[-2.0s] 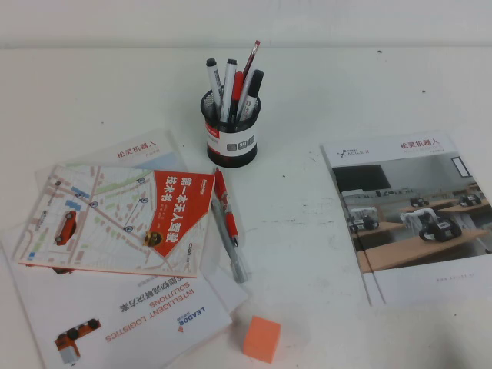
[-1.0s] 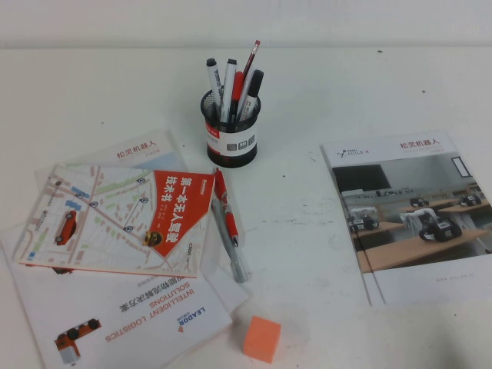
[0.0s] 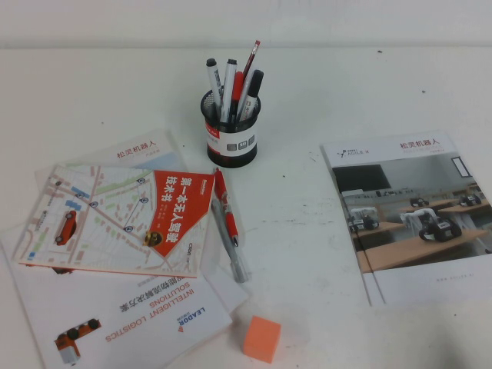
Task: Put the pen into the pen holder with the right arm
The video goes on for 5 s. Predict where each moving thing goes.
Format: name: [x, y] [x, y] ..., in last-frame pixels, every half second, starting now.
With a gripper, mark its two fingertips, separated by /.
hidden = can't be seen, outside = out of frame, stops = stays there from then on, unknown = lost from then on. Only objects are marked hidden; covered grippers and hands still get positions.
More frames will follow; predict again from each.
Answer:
red pen: [227, 207] [227, 207] [227, 207] [227, 207] [227, 207] [227, 207] [227, 207] [227, 207] [229, 208] [239, 205] [276, 184]
gray translucent pen: [228, 241] [228, 241] [228, 241] [228, 241] [228, 241] [228, 241] [228, 241] [228, 241] [228, 241] [231, 248] [234, 252]
robot's right gripper: outside outside outside outside [455, 281]/[455, 281] [338, 235]/[338, 235] [277, 201]/[277, 201] [232, 211]/[246, 203] [231, 220]/[242, 214] [226, 212]/[232, 210] [285, 211]/[291, 210]

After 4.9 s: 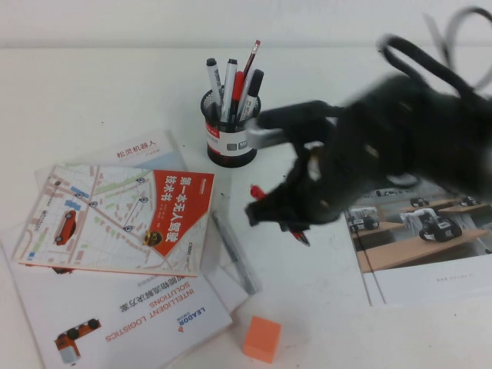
red pen: [281, 215] [259, 62] [226, 54] [244, 23] [239, 7] [217, 19] [227, 43] [229, 74] [221, 107] stops
robot's right gripper: [283, 221]/[289, 219] [265, 88]/[271, 86] [229, 70]/[234, 69] [253, 7]/[257, 6] [226, 34]/[228, 32] [219, 19]/[222, 17] [237, 59]/[240, 58] [234, 69]/[243, 65] [238, 21]/[238, 21] [290, 2]/[291, 2] outside

